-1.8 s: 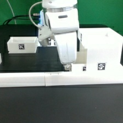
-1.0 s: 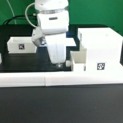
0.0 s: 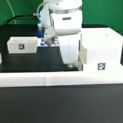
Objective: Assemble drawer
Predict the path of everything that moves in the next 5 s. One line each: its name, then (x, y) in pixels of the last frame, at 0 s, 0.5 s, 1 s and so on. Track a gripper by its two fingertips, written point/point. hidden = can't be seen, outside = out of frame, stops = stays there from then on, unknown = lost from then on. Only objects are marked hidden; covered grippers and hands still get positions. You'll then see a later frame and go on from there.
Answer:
gripper: (71, 67)/(69, 56) (55, 62)/(57, 54) (50, 60)/(53, 53) (43, 54)/(52, 49) (40, 50)/(55, 47) (37, 41)/(55, 39) (37, 39)/(55, 38) (30, 37)/(47, 35) (30, 37)/(48, 35) (32, 39)/(48, 38) (31, 44)/(47, 43)

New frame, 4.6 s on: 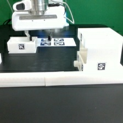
white drawer with round knob: (22, 45) (22, 45) (22, 45) (24, 45) (24, 45) (28, 44) (32, 42) (37, 41) (41, 43) (46, 45) (49, 47)
gripper: (32, 40)/(48, 39) (31, 45)/(46, 44) (30, 46)/(43, 45) (36, 46)/(38, 46) (36, 46)/(37, 46) (44, 41)/(45, 41) (47, 39)/(48, 39) (45, 41)/(46, 40) (45, 44)/(46, 44) (45, 44)/(45, 44) (45, 45)/(46, 44)

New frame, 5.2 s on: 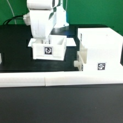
white drawer with round knob: (49, 47) (50, 48) (53, 49) (55, 49) (56, 50) (59, 50) (61, 50) (64, 50) (66, 51) (66, 51) (67, 51)
gripper: (46, 45)/(46, 45) (46, 46)/(46, 45) (49, 46)/(49, 46) (50, 47)/(50, 46) (50, 47)/(50, 47) (51, 48)/(51, 47) (53, 48)/(53, 48) (55, 49)/(55, 48) (58, 48)/(58, 48) (58, 48)/(58, 48) (59, 49)/(59, 49)

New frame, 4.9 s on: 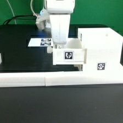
white drawer with round knob: (67, 51) (67, 52) (69, 52) (71, 51) (74, 51) (76, 51) (78, 51) stops
gripper: (59, 49)/(59, 48) (59, 49)/(59, 49) (61, 49)/(61, 49) (61, 49)/(61, 49) (63, 49)/(63, 49) (66, 49)/(65, 49) (66, 50)/(65, 48) (67, 44)/(64, 37) (57, 37)/(55, 30) (52, 41)/(50, 34) (50, 49)/(49, 41)

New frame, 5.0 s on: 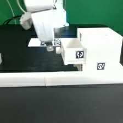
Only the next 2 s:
white drawer with round knob: (78, 51) (90, 50) (95, 50) (96, 50) (96, 50)
gripper: (50, 49)/(49, 41) (63, 51)/(62, 43) (71, 51)/(70, 42) (53, 50)/(55, 41) (52, 43)/(56, 37)

